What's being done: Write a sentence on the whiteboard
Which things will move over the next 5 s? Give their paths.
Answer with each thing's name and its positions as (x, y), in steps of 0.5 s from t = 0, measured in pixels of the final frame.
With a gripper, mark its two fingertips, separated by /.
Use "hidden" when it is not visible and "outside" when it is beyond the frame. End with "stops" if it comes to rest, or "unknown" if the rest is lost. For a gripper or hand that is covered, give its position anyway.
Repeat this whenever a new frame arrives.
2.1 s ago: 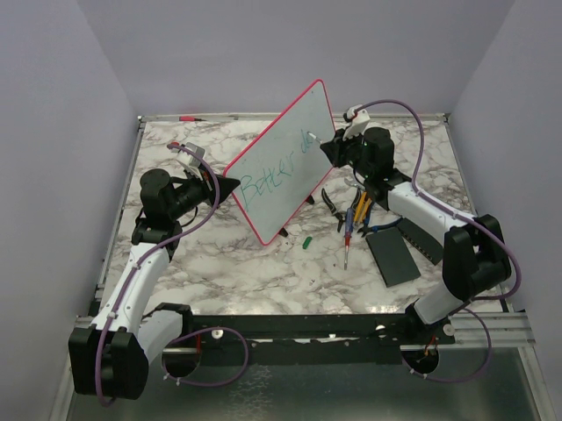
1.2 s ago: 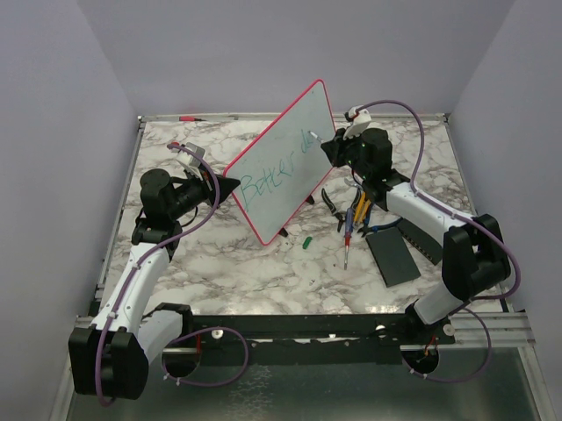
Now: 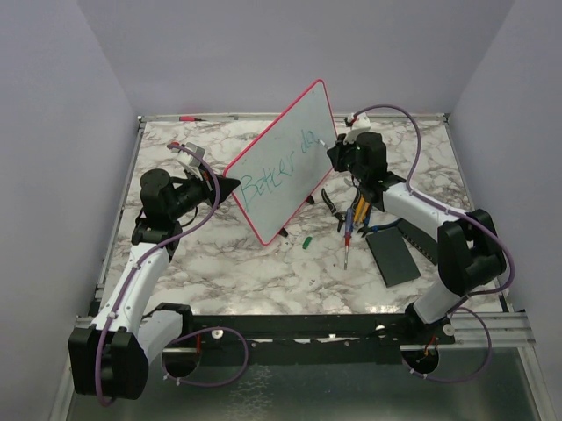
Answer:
green whiteboard marker: (328, 149) (329, 142) (328, 133) (327, 138) (329, 142) (329, 139) (332, 124) (331, 133) (331, 143) (328, 154) (331, 149)
robot's right gripper: (329, 151)/(330, 151) (330, 144)/(331, 144) (329, 136)/(330, 136) (327, 140)/(328, 140) (329, 145)/(330, 145) (331, 140)/(332, 139) (334, 126)/(335, 126) (331, 132)/(333, 132) (331, 149)/(332, 149) (327, 163)/(328, 163) (344, 148)/(345, 148)

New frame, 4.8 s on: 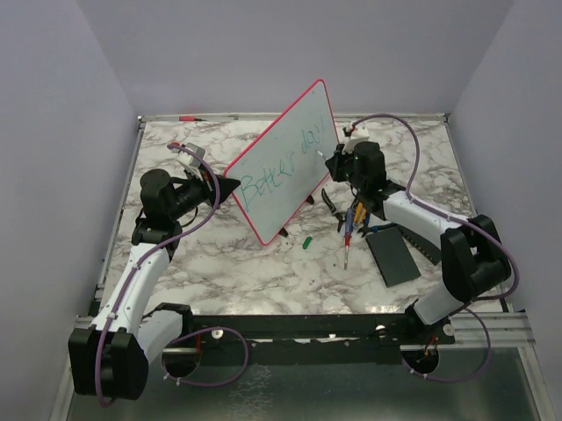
green whiteboard marker: (327, 160) (338, 133) (338, 124) (337, 124) (336, 135) (338, 136) (340, 137) (339, 141) (335, 149) (335, 152) (342, 156)
robot's right gripper: (330, 161)/(331, 161) (344, 130)/(346, 130) (339, 127)/(341, 127) (337, 126)/(338, 125) (336, 137)/(338, 137) (337, 138)/(338, 137) (339, 139)/(340, 139) (339, 141)/(340, 140) (334, 151)/(336, 151) (338, 154)/(339, 153) (349, 154)/(350, 154)

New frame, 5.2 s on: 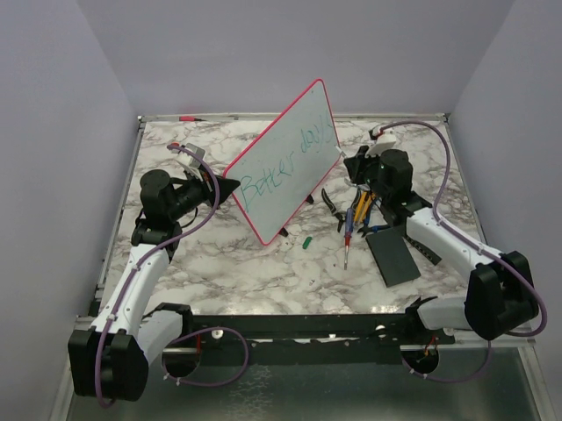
green whiteboard marker: (345, 158) (299, 204) (290, 217) (290, 221) (294, 228) (291, 217) (289, 215) (289, 215) (288, 213) (292, 209) (300, 213)
robot's right gripper: (346, 159)/(348, 159) (303, 205)/(303, 205) (293, 218)/(293, 217) (293, 220)/(294, 219) (297, 229)/(297, 228) (294, 217)/(294, 216) (291, 216)/(292, 215) (291, 217)/(292, 216) (292, 213)/(293, 212) (296, 208)/(297, 208) (302, 220)/(303, 220)

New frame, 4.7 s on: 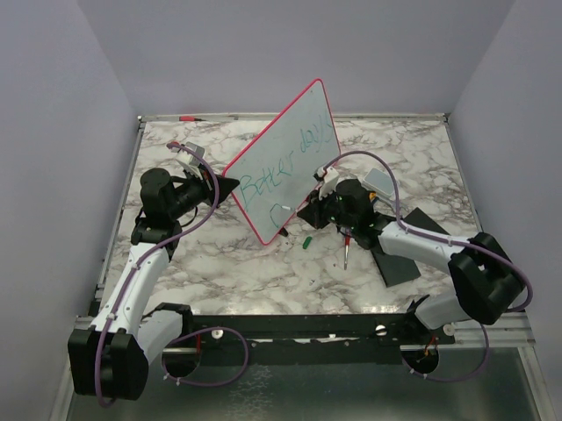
green whiteboard marker: (297, 211) (302, 213) (304, 215) (303, 217) (302, 218) (300, 216) (298, 212) (300, 209) (301, 207) (305, 200) (302, 197)
robot's right gripper: (299, 212)/(300, 212) (304, 220)/(305, 219) (304, 213)/(305, 213) (305, 220)/(306, 219) (302, 218)/(303, 217) (301, 218)/(302, 218) (299, 211)/(300, 211) (301, 211)/(302, 210) (303, 208)/(304, 208) (306, 200)/(307, 199) (303, 197)/(304, 197)

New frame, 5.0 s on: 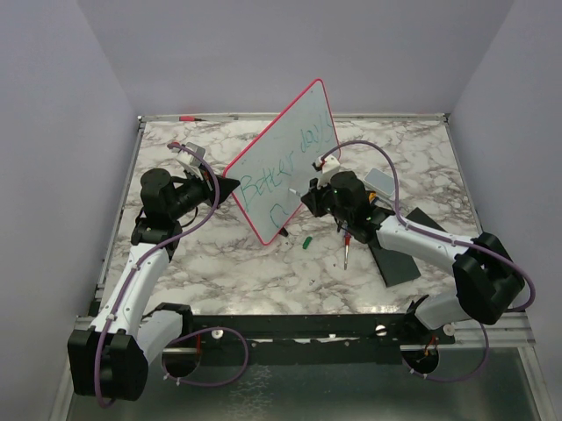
robot's right gripper: (303, 197)/(304, 197) (299, 207)/(300, 206) (304, 215)/(305, 214) (309, 211)/(310, 211) (309, 199)/(310, 198) (304, 198)/(305, 197) (303, 199)/(304, 199) (302, 201)/(304, 200) (300, 205)/(301, 204) (298, 210)/(300, 209) (313, 198)/(315, 198)

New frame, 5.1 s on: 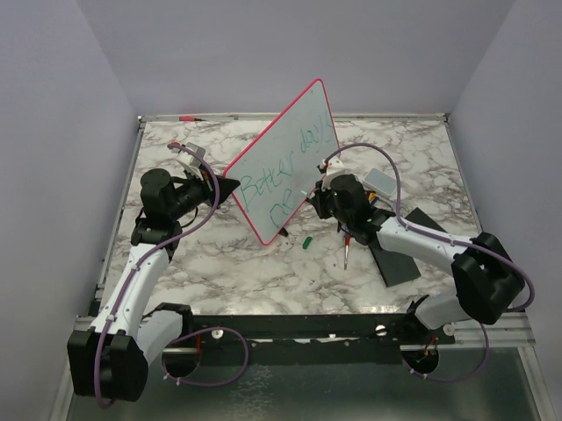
robot's right gripper: (313, 199)/(314, 199) (310, 189)/(311, 189) (307, 193)/(308, 193) (310, 203)/(311, 202) (309, 191)/(311, 190) (310, 189)/(311, 188) (311, 195)/(312, 195) (315, 196)/(316, 196) (316, 188)/(318, 187) (311, 193)/(312, 192) (308, 193)/(309, 192)

